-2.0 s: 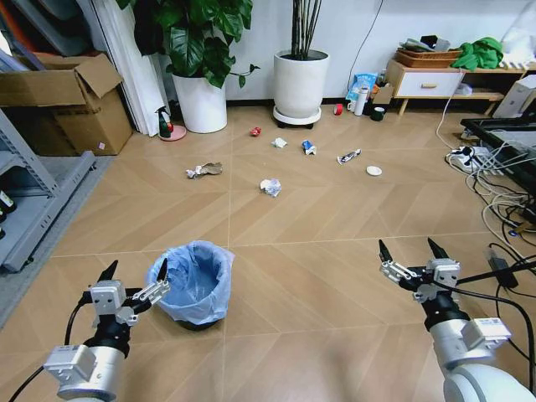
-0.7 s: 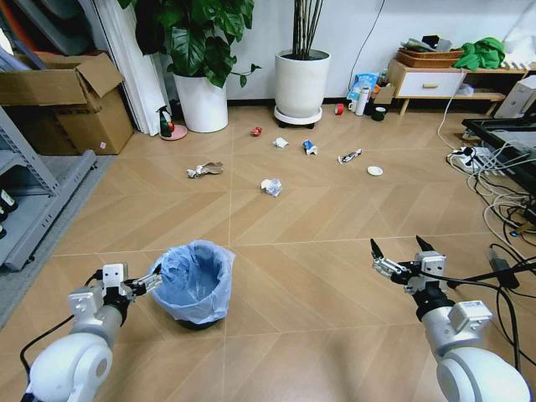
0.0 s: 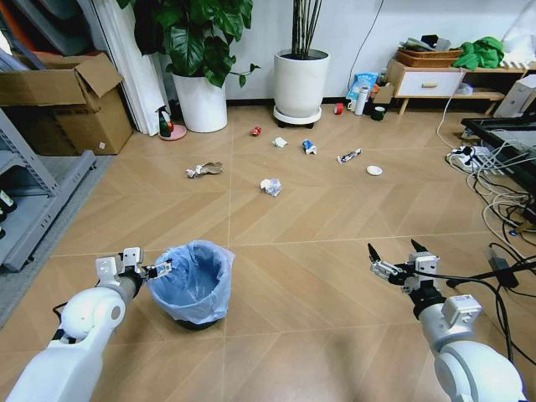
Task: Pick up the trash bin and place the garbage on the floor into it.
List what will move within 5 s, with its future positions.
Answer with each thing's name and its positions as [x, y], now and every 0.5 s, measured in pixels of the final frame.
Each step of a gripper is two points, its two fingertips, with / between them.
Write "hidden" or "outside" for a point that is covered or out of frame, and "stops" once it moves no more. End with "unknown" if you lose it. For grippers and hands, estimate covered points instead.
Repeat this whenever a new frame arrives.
trash bin with blue liner: [191, 284] [191, 284] [191, 284] [187, 273] [182, 261] [173, 260] [173, 265] [175, 266] [175, 265] stops
crumpled white paper ball: [271, 187] [271, 187] [271, 187] [271, 187] [271, 187] [271, 187] [271, 187] [270, 192] [274, 207] [282, 225] [300, 250]
crumpled brown and white paper: [204, 170] [204, 170] [204, 170] [204, 170] [204, 170] [204, 170] [204, 170] [202, 174] [201, 187] [204, 202] [213, 221]
pale blue tissue: [279, 142] [279, 142] [279, 142] [279, 142] [279, 142] [279, 142] [279, 142] [279, 146] [282, 155] [289, 165] [302, 179]
robot's left gripper: [141, 264]/[170, 261] [140, 273]/[169, 270] [149, 273]/[170, 271] [162, 273]/[166, 273] [154, 264]/[154, 264] [131, 261]/[132, 260] [132, 271]/[132, 271] [133, 268]/[133, 268] [132, 267]/[133, 267] stops
robot's right gripper: [409, 241]/[372, 246] [409, 243]/[372, 246] [413, 242]/[376, 246] [420, 242]/[382, 244] [430, 236]/[391, 235] [433, 230]/[394, 228] [432, 225]/[391, 226] [428, 228]/[386, 229] stops

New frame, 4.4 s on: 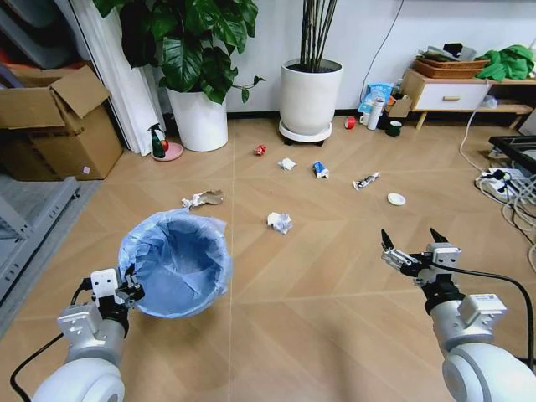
crumpled white paper ball: [280, 222] [297, 247] [315, 272] [334, 296] [355, 324] [376, 357] [382, 368] [381, 367] stops
crumpled brown and white paper: [203, 199] [212, 219] [221, 238] [231, 257] [241, 279] [248, 304] [249, 314] stops
pale blue tissue: [287, 163] [300, 177] [312, 190] [326, 204] [340, 217] [352, 232] [354, 237] stops
robot's right gripper: [428, 230]/[386, 232] [427, 230]/[386, 232] [425, 230]/[383, 232] [422, 231]/[381, 234] [421, 231]/[381, 234] [420, 231]/[380, 234] [404, 232]/[369, 237] [390, 262]/[359, 269] [395, 311]/[372, 327] [400, 349]/[379, 366] [392, 349]/[372, 365]

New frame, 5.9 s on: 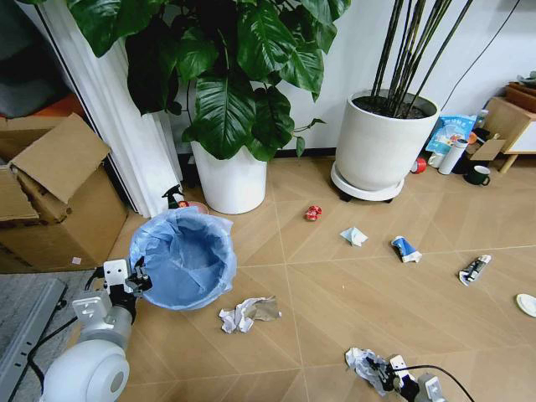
trash bin with blue liner: [183, 259] [187, 265] [191, 272] [195, 274] [196, 270] [193, 267] [187, 263] [175, 255] [173, 250] [177, 251] [179, 252]
crumpled white paper ball: [368, 369] [343, 310] [318, 251] [268, 223] [206, 241] [191, 256] [193, 273] [183, 266] [180, 260] [184, 262] [186, 262]
robot's left gripper: [142, 258]/[142, 258] [144, 258]/[145, 258] [150, 265]/[151, 265] [164, 269]/[164, 269] [164, 261]/[164, 261] [161, 260]/[162, 260] [153, 257]/[154, 257] [139, 252]/[139, 252] [136, 248]/[136, 248] [140, 248]/[140, 248] [143, 248]/[143, 247]
robot's right gripper: [371, 358]/[368, 360] [375, 319]/[375, 319] [353, 229]/[353, 229] [260, 201]/[260, 201] [209, 229]/[208, 230] [203, 227]/[189, 240] [240, 199]/[214, 215] [282, 241]/[265, 260] [252, 286]/[242, 309] [257, 299]/[248, 321] [257, 299]/[249, 315]

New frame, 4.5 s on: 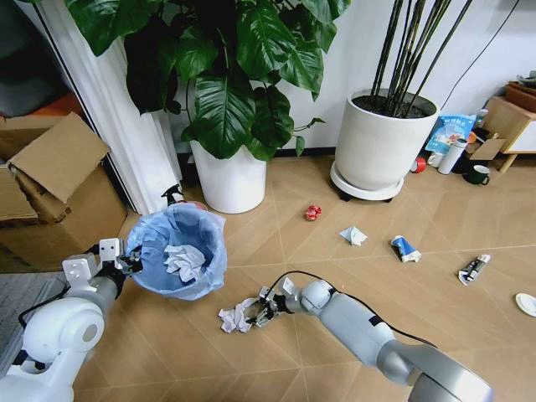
trash bin with blue liner: [177, 251] [179, 252] [181, 253] [182, 254] [183, 260] [188, 267] [197, 274] [197, 272] [197, 270] stops
crumpled white paper ball: [184, 262] [186, 262] [188, 263] [189, 265] [189, 270] [194, 277] [203, 283] stops
crumpled brown and white paper: [249, 313] [248, 313] [247, 312] [249, 293] [258, 241] [241, 214] [174, 240] [181, 253] [189, 266] [196, 280] [198, 279]
robot's left gripper: [140, 248]/[140, 248] [143, 248]/[143, 247] [144, 248]/[144, 248] [144, 248]/[144, 248] [146, 254]/[146, 254] [158, 264]/[158, 264] [163, 265]/[163, 265] [163, 261]/[163, 261] stops
robot's right gripper: [257, 299]/[248, 321] [257, 299]/[249, 315] [253, 304]/[251, 309] [253, 294]/[253, 294] [267, 233]/[267, 233] [262, 181]/[261, 181] [193, 227]/[193, 227] [198, 229]/[188, 242] [212, 214]/[190, 238] [292, 205]/[267, 218] [339, 222]/[313, 232]

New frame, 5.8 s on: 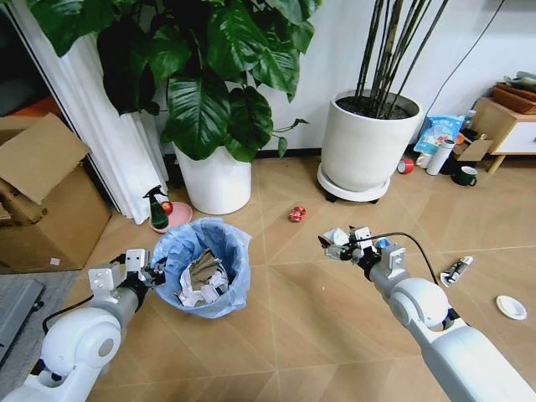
trash bin with blue liner: [202, 268] [204, 268] [206, 268] [207, 268] [207, 269] [207, 269] [207, 269] [207, 269] [201, 272] [194, 273] [191, 271]
pale blue tissue: [337, 237] [315, 238] [293, 239] [280, 243] [281, 251] [282, 261] [283, 279] [286, 299] [288, 314] stops
robot's left gripper: [165, 260]/[165, 260] [168, 260]/[168, 260] [169, 260]/[169, 260] [170, 259]/[170, 259] [170, 259]/[170, 259] [169, 259]/[170, 259] [170, 259]/[170, 259] [169, 259]/[169, 259] [166, 264]/[166, 264] [151, 269]/[152, 269] [154, 265]/[154, 265]
robot's right gripper: [348, 228]/[321, 237] [352, 233]/[325, 243] [353, 237]/[326, 247] [351, 241]/[325, 252] [351, 242]/[324, 253] [350, 243]/[324, 254] [350, 245]/[324, 256] [347, 250]/[321, 262] [341, 259]/[317, 274] [319, 274]/[299, 291] [307, 310]/[292, 331]

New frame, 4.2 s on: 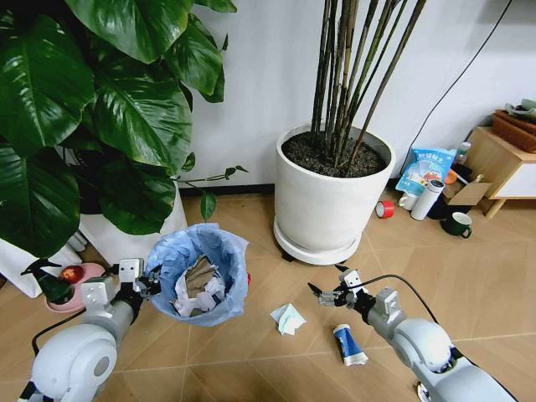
trash bin with blue liner: [198, 275] [191, 272] [192, 271] [193, 270] [191, 269] [191, 269] [193, 272] [195, 275] [198, 266] [199, 259] [198, 257]
crumpled white paper ball: [204, 290] [198, 286] [199, 285] [200, 284] [199, 283] [199, 282] [200, 286] [202, 289] [203, 281] [204, 274] [203, 272]
crumpled brown and white paper: [196, 286] [191, 283] [192, 282] [193, 281] [192, 280] [191, 279] [193, 283] [195, 286] [198, 277] [199, 271] [198, 269]
pale blue tissue: [288, 318] [288, 318] [288, 318] [287, 318] [284, 314] [281, 301] [277, 255] [273, 210] [228, 215] [193, 232] [203, 234]
robot's left gripper: [159, 267]/[159, 267] [153, 267]/[153, 267] [154, 265]/[154, 265] [155, 264]/[155, 264] [154, 263]/[154, 262] [153, 262]/[153, 262] [152, 262]/[152, 262] [160, 266]/[160, 266] [166, 255]/[166, 255] [166, 250]/[166, 250] [165, 249]/[165, 249]
robot's right gripper: [332, 267]/[310, 284] [316, 288]/[298, 306] [301, 312]/[287, 332] [300, 315]/[285, 334] [291, 315]/[279, 327] [287, 318]/[284, 321] [289, 298]/[289, 298] [285, 223]/[285, 223] [220, 224]/[220, 224] [202, 238]/[196, 245] [205, 231]/[188, 252]

